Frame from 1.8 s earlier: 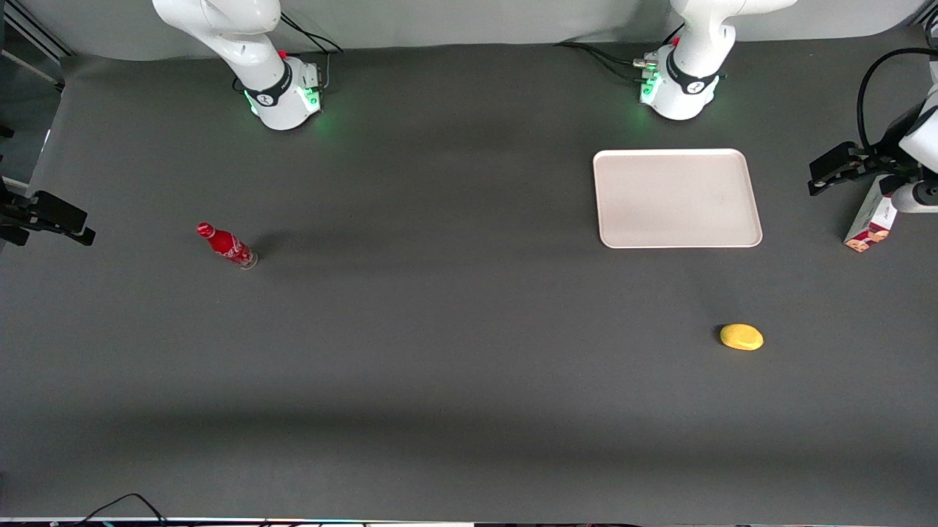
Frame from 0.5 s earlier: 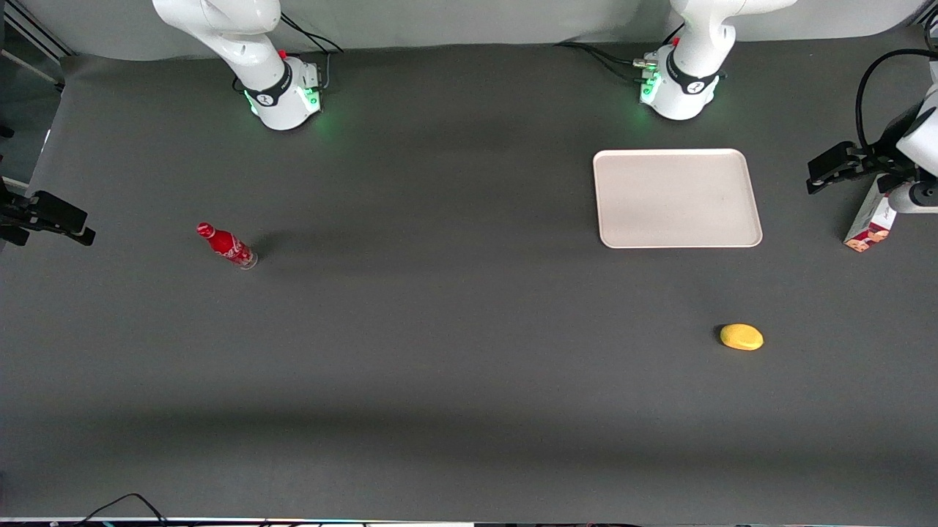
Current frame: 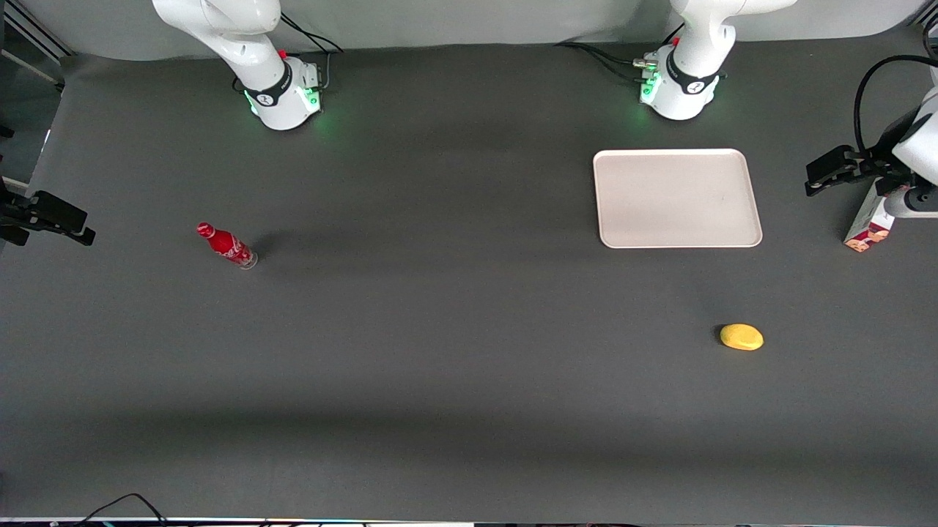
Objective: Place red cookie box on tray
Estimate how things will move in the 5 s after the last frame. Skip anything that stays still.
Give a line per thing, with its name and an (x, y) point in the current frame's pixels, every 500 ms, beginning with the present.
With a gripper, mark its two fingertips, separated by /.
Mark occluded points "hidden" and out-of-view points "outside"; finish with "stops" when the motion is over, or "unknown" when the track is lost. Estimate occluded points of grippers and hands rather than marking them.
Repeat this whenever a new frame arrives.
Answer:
red cookie box: (884, 202) (884, 202) (884, 202) (884, 202) (884, 202) (884, 202) (882, 202) (890, 203) (903, 205) hidden hidden
gripper: (814, 191)/(878, 191) (900, 190)/outside (923, 185)/outside (915, 177)/outside (879, 182)/(919, 192) (866, 181)/(905, 192) (859, 195)/(892, 204) (870, 200)/(876, 202) (926, 211)/(932, 213) outside outside

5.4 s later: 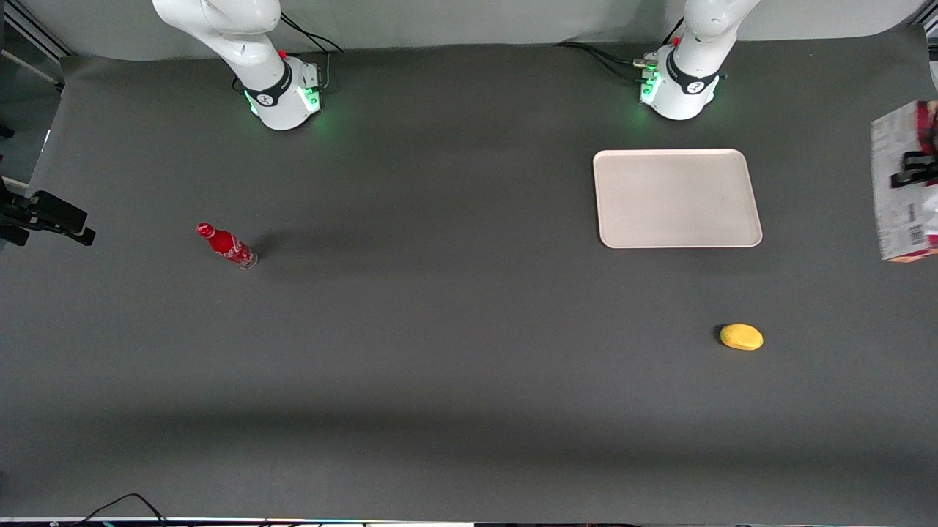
red cookie box: (912, 181) (854, 186) (796, 191) (747, 194) stops
gripper: (895, 182)/(902, 182) (800, 202)/(806, 202) (754, 199)/(759, 199) (737, 194)/(742, 194) (725, 197)/(730, 197) (727, 197)/(731, 197) (737, 194)/(746, 194) (728, 192)/(762, 193) (765, 205)/(805, 208) (839, 231)/(894, 236) (821, 233)/(880, 235)

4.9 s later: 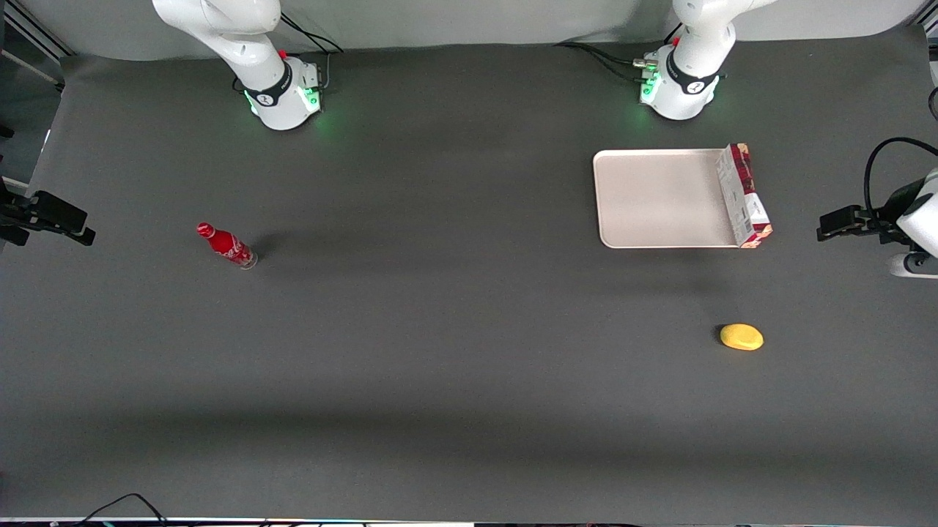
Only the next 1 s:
gripper: (825, 235)/(881, 238) (812, 218)/(873, 217) (807, 188)/(871, 188)

